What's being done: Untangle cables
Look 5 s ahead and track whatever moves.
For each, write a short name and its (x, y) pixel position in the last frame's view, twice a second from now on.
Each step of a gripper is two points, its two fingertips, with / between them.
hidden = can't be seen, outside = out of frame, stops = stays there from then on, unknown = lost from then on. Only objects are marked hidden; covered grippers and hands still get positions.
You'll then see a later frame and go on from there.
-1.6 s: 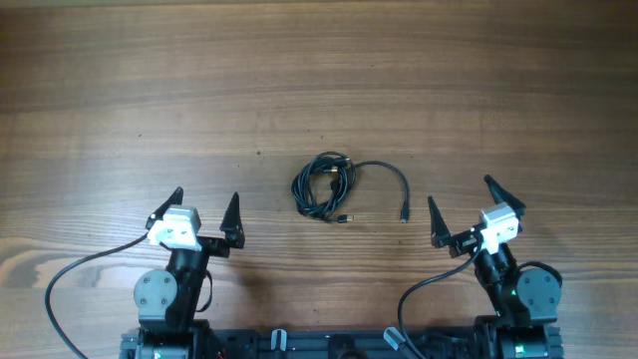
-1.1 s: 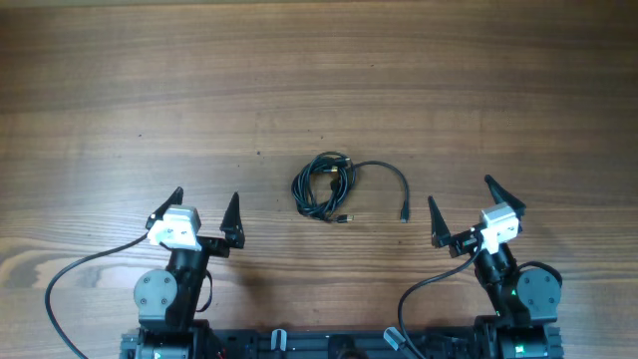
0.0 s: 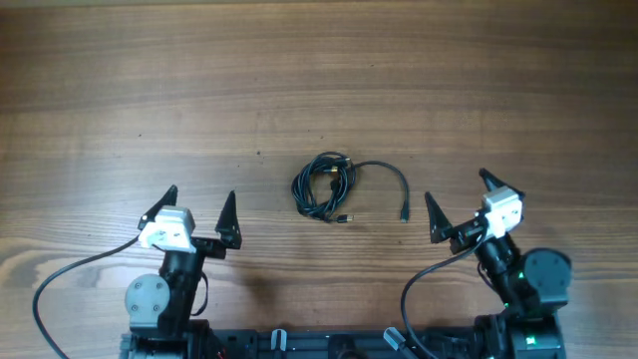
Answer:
black cable bundle: (333, 185) (333, 185) (333, 185) (332, 185) (330, 182) (325, 170) (322, 154) (318, 142) (315, 132) (316, 132) (321, 127)
robot's left gripper: (177, 187)/(231, 193) (174, 189)/(228, 192) (226, 180)/(268, 176) (278, 181)/(313, 176) (282, 182)/(310, 179) (300, 178)/(302, 178) (289, 152)/(291, 151) (302, 156)/(303, 155) (305, 158)/(306, 156) (313, 159)/(313, 157) (319, 153)/(320, 151)
robot's right gripper: (427, 192)/(478, 170) (413, 161)/(457, 137) (408, 149)/(446, 135) (403, 144)/(439, 136) (404, 145)/(441, 138) (404, 145)/(441, 139) (405, 144)/(442, 139) (402, 144)/(438, 142) (354, 150)/(386, 150) (330, 150)/(352, 149) (313, 151)/(335, 151)

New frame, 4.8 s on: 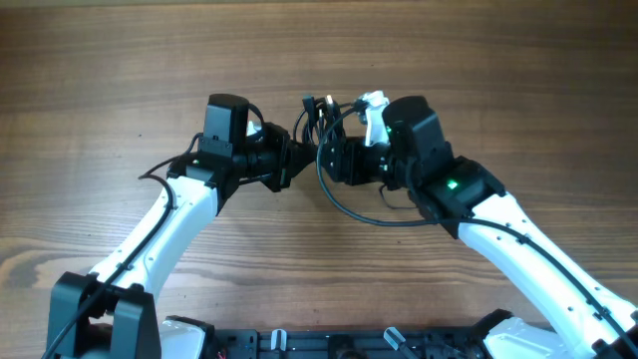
black cable bundle: (320, 128) (323, 126) (348, 133) (358, 174) (372, 192) (380, 198) (382, 188) (371, 148) (356, 97) (359, 99) (360, 102)
robot's left gripper: (318, 153)/(318, 152) (319, 154)/(320, 154) (297, 158)/(317, 140) (301, 155)/(323, 143) (284, 165)/(306, 151) (331, 191)/(353, 186) (373, 202)/(392, 206) (351, 127)/(353, 126) (354, 98)/(355, 98) (355, 98)/(357, 97) (353, 102)/(354, 102)
robot's right gripper: (316, 151)/(339, 150) (328, 153)/(334, 153) (347, 159)/(354, 159) (351, 168)/(357, 170) (355, 182)/(395, 183) (409, 127)/(450, 141) (415, 130)/(454, 142) (411, 131)/(441, 141) (377, 107)/(400, 120) (368, 116)/(377, 122) (378, 130)/(379, 130)

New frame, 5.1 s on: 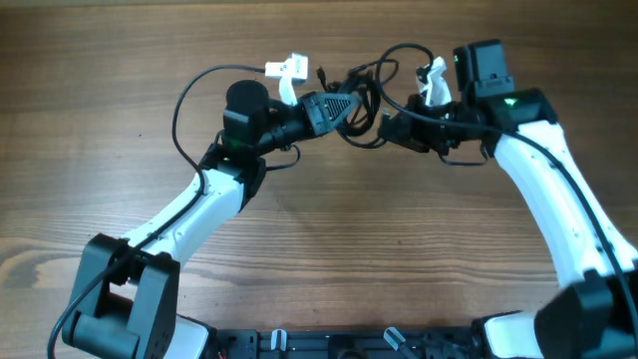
black cable bundle: (361, 103) (355, 74) (359, 72) (364, 79) (367, 84) (370, 89) (371, 90) (371, 89) (372, 91) stops
robot's left gripper: (352, 98)/(353, 97) (346, 65)/(347, 65) (340, 66)/(341, 65) (357, 75)/(359, 75) (362, 81)/(363, 81) (362, 84)/(363, 84) (362, 85)/(363, 85) (362, 83)/(364, 83) (365, 84)/(366, 84) stops
robot's right gripper: (382, 134)/(382, 134) (379, 124)/(392, 132) (405, 92)/(421, 100) (374, 94)/(384, 101) (375, 96)/(380, 99) (376, 92)/(384, 96) (386, 92)/(392, 95) (379, 98)/(385, 100) (376, 98)/(382, 100) (393, 85)/(406, 91) (380, 97)/(391, 98)

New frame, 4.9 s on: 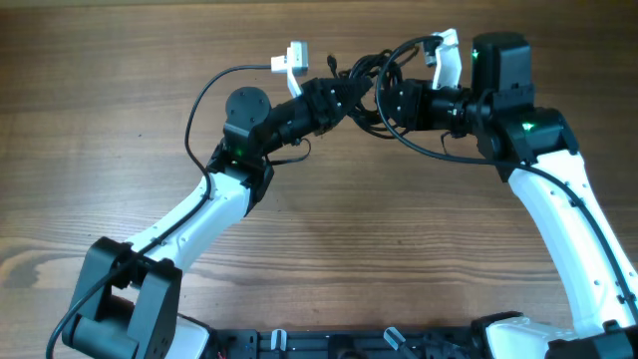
black cable bundle: (375, 94) (376, 96) (376, 94) (371, 107) (364, 102) (357, 95) (361, 98) stops
robot's left gripper: (368, 85)/(369, 84) (369, 86)/(370, 85) (370, 85)/(370, 84) (358, 99)/(359, 98) (353, 94)/(353, 93) (343, 83)/(343, 83) (350, 89)/(351, 89) stops
robot's right gripper: (378, 97)/(389, 97) (384, 96)/(395, 98) (381, 98)/(389, 100) (397, 104)/(398, 104) (412, 125)/(413, 125) (403, 102)/(419, 105) (366, 105)/(376, 108) (367, 116)/(378, 120) (370, 117)/(381, 121) (370, 119)/(381, 122) (380, 111)/(393, 116)

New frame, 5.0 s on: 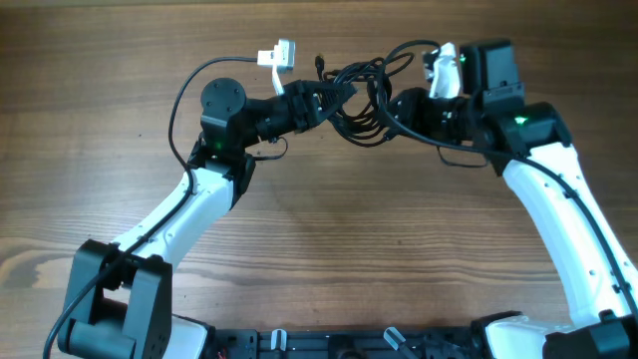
black cable bundle: (361, 100) (358, 95) (356, 96) (352, 93) (352, 96) (354, 87) (355, 69) (354, 68) (356, 71) (353, 73) (337, 68)
robot's left gripper: (351, 91)/(352, 90) (349, 87)/(350, 86) (349, 87)/(350, 87) (346, 86)/(347, 85) (345, 84)/(346, 83) (346, 85)/(347, 84) (337, 55)/(338, 54) (336, 54)/(336, 52) (342, 63)/(342, 62) (345, 76)/(345, 75) (339, 63)/(339, 62)
robot's right gripper: (380, 111)/(393, 116) (373, 106)/(385, 110) (357, 110)/(369, 114) (352, 110)/(360, 113) (354, 106)/(355, 106) (380, 142)/(380, 143) (383, 121)/(400, 127) (394, 88)/(417, 95) (401, 72)/(416, 75) (387, 88)/(400, 92) (342, 121)/(352, 123)

